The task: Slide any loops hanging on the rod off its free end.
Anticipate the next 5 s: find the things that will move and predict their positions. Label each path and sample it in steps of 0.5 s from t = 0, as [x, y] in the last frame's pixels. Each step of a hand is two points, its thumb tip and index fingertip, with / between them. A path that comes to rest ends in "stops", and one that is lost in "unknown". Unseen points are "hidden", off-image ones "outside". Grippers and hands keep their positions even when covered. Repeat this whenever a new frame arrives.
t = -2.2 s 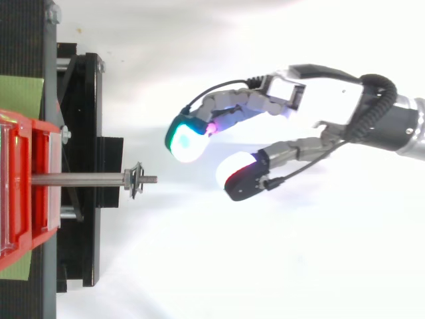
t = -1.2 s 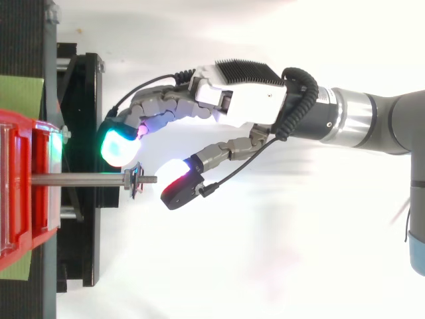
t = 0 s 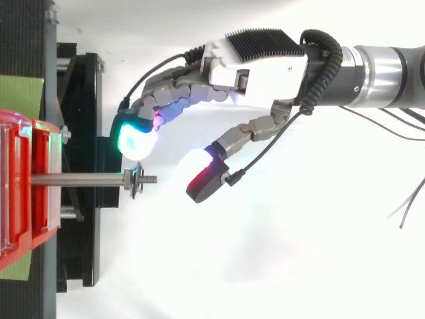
black rectangular loop: [135, 181] [135, 181] [135, 181] [135, 181] [139, 179] [144, 178] [146, 180] [149, 182] [181, 175] [201, 168] [193, 152]
black rectangular loop: [137, 179] [137, 179] [137, 179] [137, 179] [142, 178] [147, 176] [149, 179] [155, 182] [185, 174] [204, 165] [203, 160]
black rectangular loop: [139, 179] [139, 179] [139, 179] [139, 179] [144, 179] [149, 178] [152, 181] [158, 184] [188, 177] [208, 167] [207, 164]
robot hand: [180, 187]/[135, 158] [172, 198]/[129, 169] [164, 209]/[122, 180] [157, 221]/[116, 191] [154, 215]/[130, 189] [151, 209]/[143, 187] [149, 213]/[151, 193] [160, 218]/[160, 196] [190, 213]/[189, 191] [208, 201]/[207, 178] [209, 191]/[205, 167]

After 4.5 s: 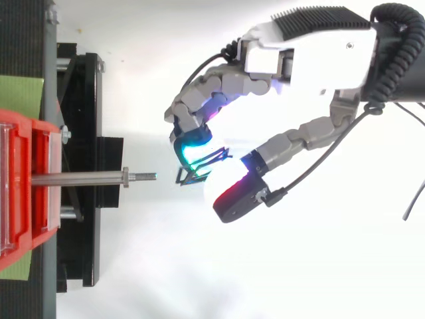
black rectangular loop: [201, 168] [193, 152] [207, 172] [213, 179] stops
black rectangular loop: [204, 165] [203, 160] [213, 166] [201, 149] [189, 136] [185, 133] [169, 133] [119, 140] stops
black rectangular loop: [208, 167] [207, 164] [215, 166] [209, 156] [206, 151] [212, 153] [218, 153] [223, 146] [225, 147] [238, 148] [264, 136]
robot hand: [208, 201]/[207, 178] [209, 191]/[205, 167] [213, 194]/[209, 164] [207, 186]/[206, 163] [206, 181]/[204, 162] [211, 184]/[205, 161] [215, 183]/[205, 159] [210, 175]/[207, 157] [209, 175]/[209, 159] [222, 176]/[222, 160] [247, 164]/[248, 150]

